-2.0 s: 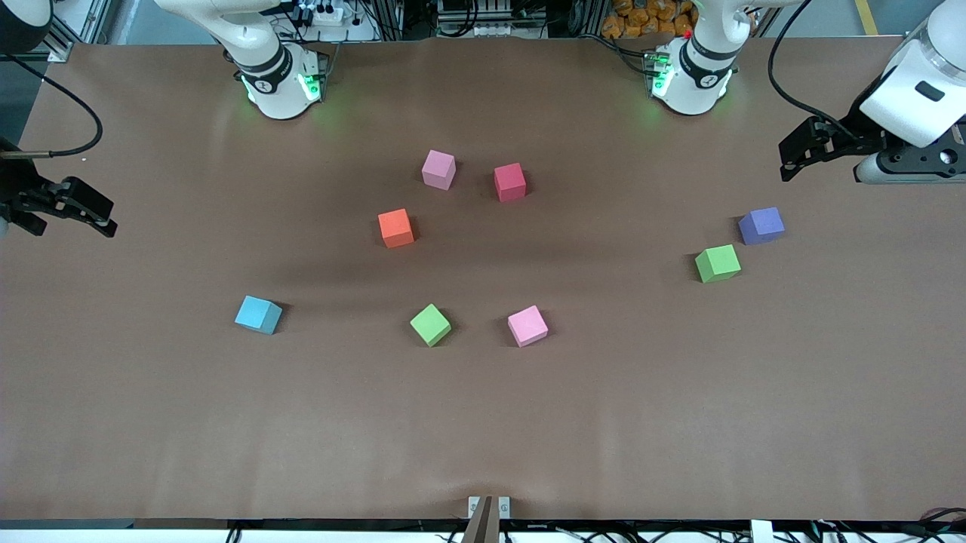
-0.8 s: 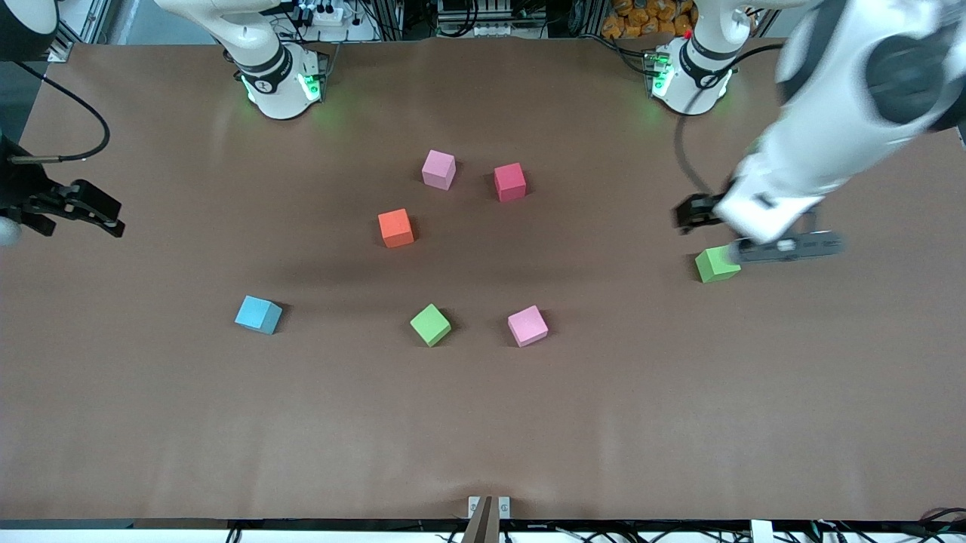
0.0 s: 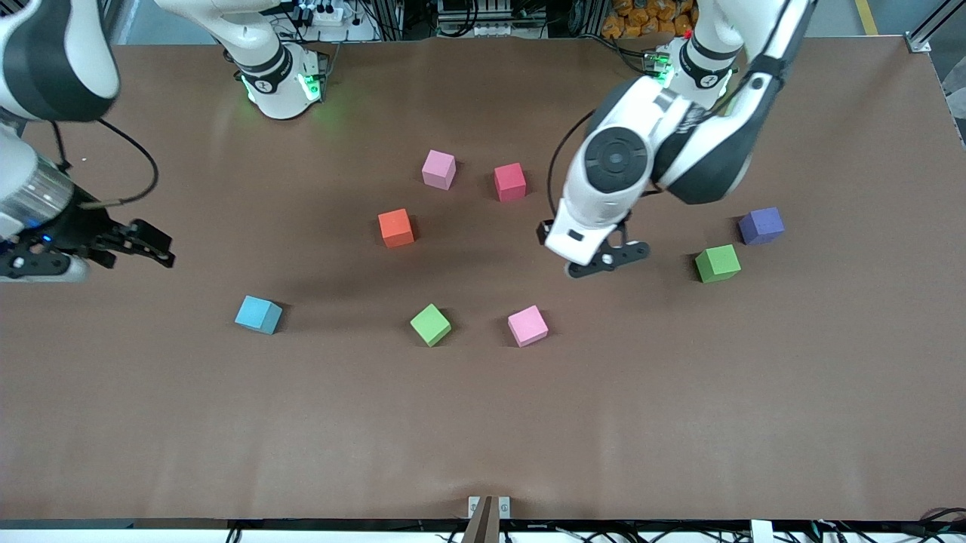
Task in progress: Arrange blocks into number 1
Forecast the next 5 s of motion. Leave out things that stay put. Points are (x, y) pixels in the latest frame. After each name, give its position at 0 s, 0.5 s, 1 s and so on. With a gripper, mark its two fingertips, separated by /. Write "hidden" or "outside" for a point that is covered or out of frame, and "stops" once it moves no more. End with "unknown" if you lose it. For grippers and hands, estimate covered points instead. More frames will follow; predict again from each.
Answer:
robot's left gripper: (556, 240)/(602, 226) (519, 227)/(561, 212) (483, 219)/(521, 204) (472, 239)/(509, 223) (482, 233)/(518, 217) (481, 202)/(516, 190) (489, 199)/(526, 187) (495, 190)/(530, 178) (494, 187)/(528, 175) (493, 184)/(525, 173) (492, 193)/(515, 187)
robot's right gripper: (116, 263)/(170, 262) (156, 281)/(205, 283) (181, 301)/(228, 305) (183, 303)/(229, 307) (195, 304)/(242, 307) (205, 304)/(251, 307) (208, 304)/(254, 306) (217, 304)/(262, 306) (219, 304)/(265, 305) (229, 304)/(273, 305) (240, 303)/(284, 304)

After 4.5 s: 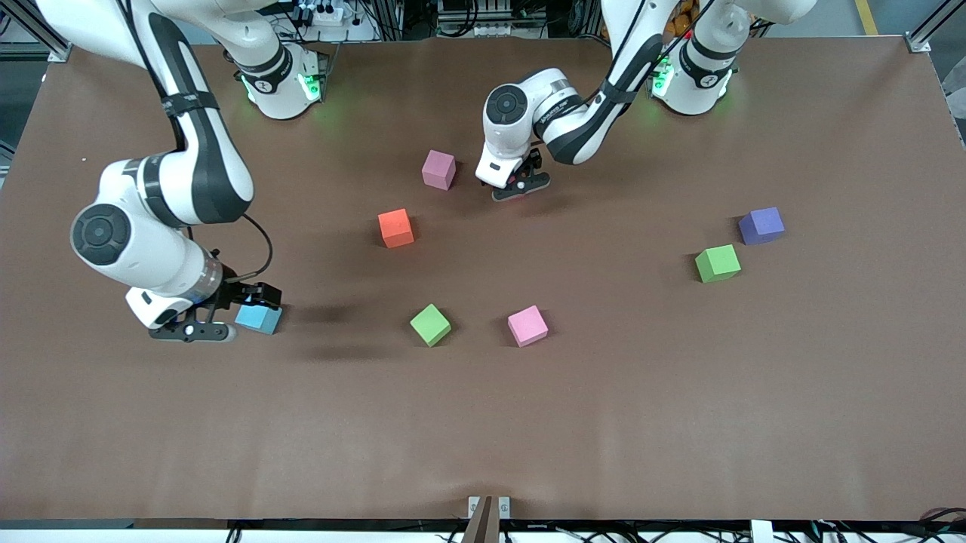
red cube: (510, 183) (498, 199) (486, 216) (473, 232) (459, 230) stops
robot's left gripper: (493, 183)/(524, 173) (490, 195)/(514, 190) (473, 226)/(499, 224) (456, 229)/(481, 228) (438, 224)/(462, 223) (436, 228)/(465, 224) (431, 223)/(469, 219) (471, 267)/(511, 256) (524, 318)/(563, 301) (509, 332)/(547, 318) (512, 333)/(549, 319)
robot's right gripper: (231, 304)/(275, 305) (240, 303)/(284, 304) (255, 300)/(297, 307) (261, 298)/(302, 305) (266, 293)/(307, 301) (272, 292)/(313, 298) (285, 287)/(326, 292) (322, 270)/(362, 270) (360, 237)/(399, 232) (377, 224)/(415, 218) (378, 226)/(416, 219)

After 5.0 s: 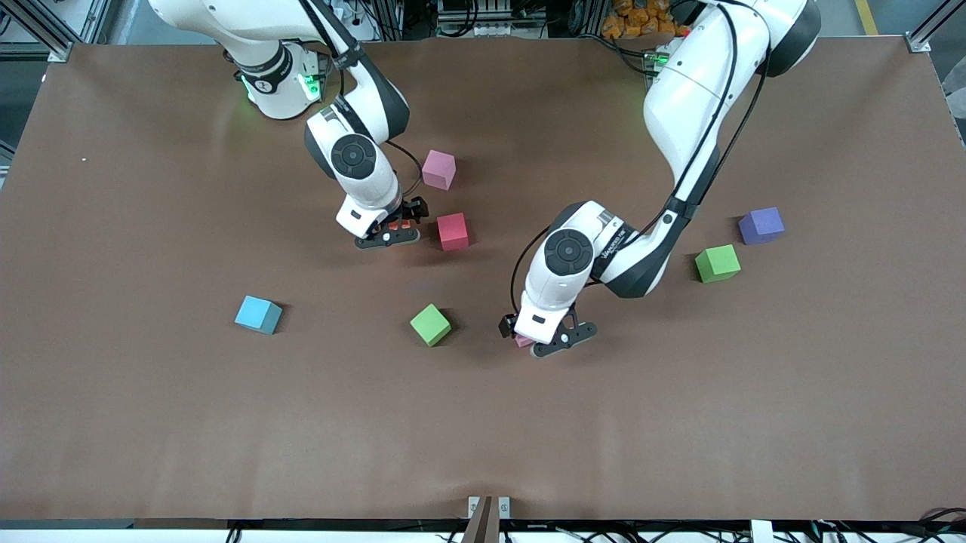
orange cube: (395, 228) (397, 228) (399, 228) (401, 227) (414, 214) (425, 202) (431, 197) (441, 197) (444, 204) hidden hidden
light pink cube: (527, 326) (528, 326) (530, 327) (531, 327) (531, 327) (531, 327) (524, 324) (519, 315) (500, 298) (473, 283) (465, 274)
robot's left gripper: (512, 333)/(549, 319) (514, 334)/(550, 320) (509, 331)/(545, 317) (514, 330)/(539, 321) (513, 332)/(538, 323) (512, 332)/(537, 323) (504, 327)/(529, 319) (497, 323)/(522, 315) (477, 305)/(502, 299) (455, 282)/(481, 278) (449, 273)/(475, 270)
robot's right gripper: (378, 226)/(416, 220) (375, 229)/(412, 221) (380, 237)/(412, 230) (391, 231)/(416, 228) (407, 218)/(432, 217) (419, 205)/(444, 205) (426, 203)/(451, 203) (440, 203)/(465, 204) (444, 209)/(468, 210) (440, 211)/(474, 212) (424, 207)/(461, 207)

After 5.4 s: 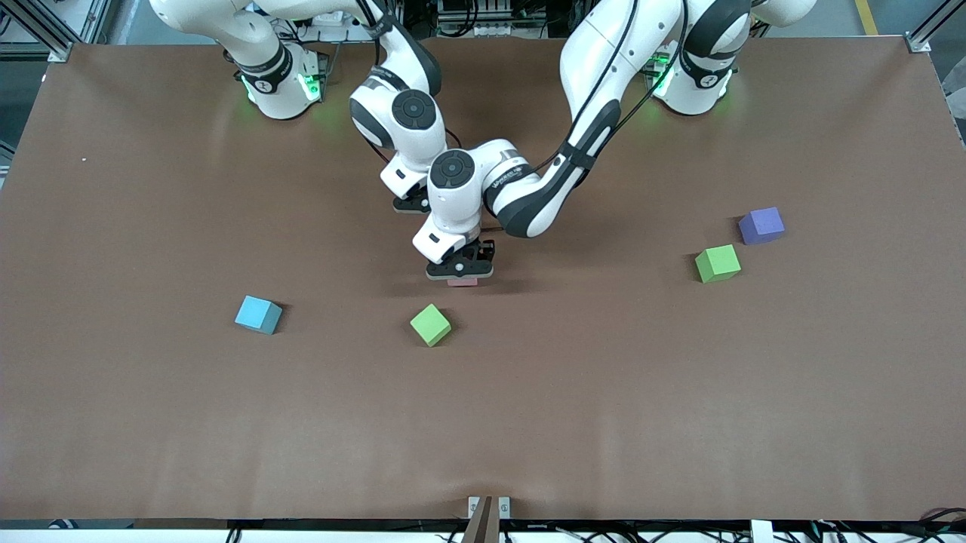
light pink cube: (462, 270) (467, 270) (472, 274) (484, 287) (492, 295) (486, 291) (476, 282) (468, 272) (460, 263) stops
robot's left gripper: (448, 268)/(474, 266) (454, 269)/(480, 267) (457, 271)/(482, 269) (472, 291)/(498, 288) (477, 297)/(504, 294) (473, 293)/(499, 291) (456, 276)/(482, 275) (447, 264)/(473, 264) (442, 255)/(468, 256) stops
robot's right gripper: (415, 200)/(453, 201) (412, 186)/(451, 186) (410, 173)/(448, 172) (407, 160)/(445, 157) (417, 153)/(455, 156) (416, 156)/(453, 160) (416, 164)/(452, 168) (417, 167)/(449, 171) stops

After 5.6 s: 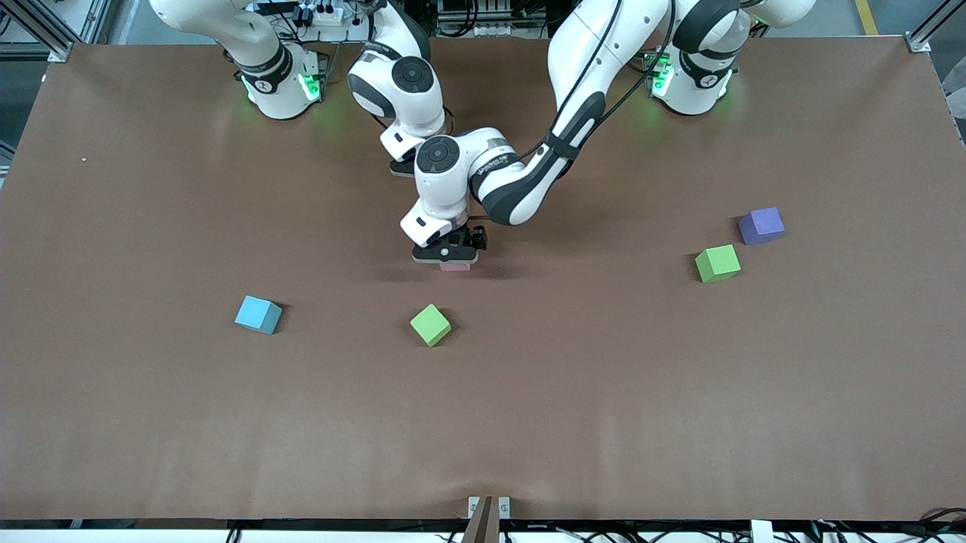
robot's left gripper: (432, 251)/(471, 252) (440, 272)/(482, 270) (495, 318)/(537, 308) (498, 323)/(538, 309) (511, 335)/(550, 319) (531, 343)/(570, 326) (570, 351)/(610, 334) (619, 340)/(659, 326) (662, 326)/(703, 313) (694, 332)/(734, 316) (697, 328)/(736, 312)
robot's right gripper: (419, 170)/(448, 173) (424, 172)/(447, 174) (424, 177)/(448, 178) (425, 189)/(449, 189) (431, 187)/(455, 186) (439, 187)/(463, 186) (435, 191)/(461, 190) (429, 194)/(465, 193) (425, 199)/(462, 200) (430, 201)/(467, 201) (424, 208)/(462, 210)

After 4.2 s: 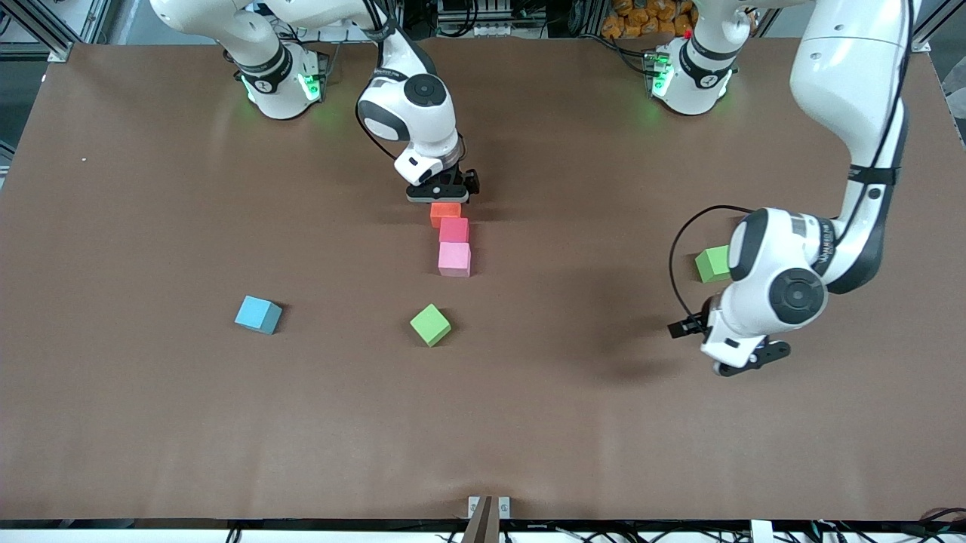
robot's left gripper: (678, 329)/(718, 315) (698, 330)/(738, 313) (697, 328)/(736, 312) (697, 327)/(737, 311) (689, 325)/(731, 311) (693, 323)/(734, 309) (694, 322)/(735, 307) (723, 336)/(764, 319) (723, 332)/(764, 315) (704, 329)/(744, 312) (695, 328)/(736, 312)
robot's right gripper: (429, 200)/(466, 200) (431, 204)/(468, 204) (411, 213)/(449, 214) (388, 218)/(426, 218) (383, 216)/(421, 215) (389, 216)/(426, 213) (396, 213)/(433, 210) (400, 212)/(437, 210) (400, 212)/(437, 210) (387, 208)/(424, 205) (384, 202)/(420, 198)

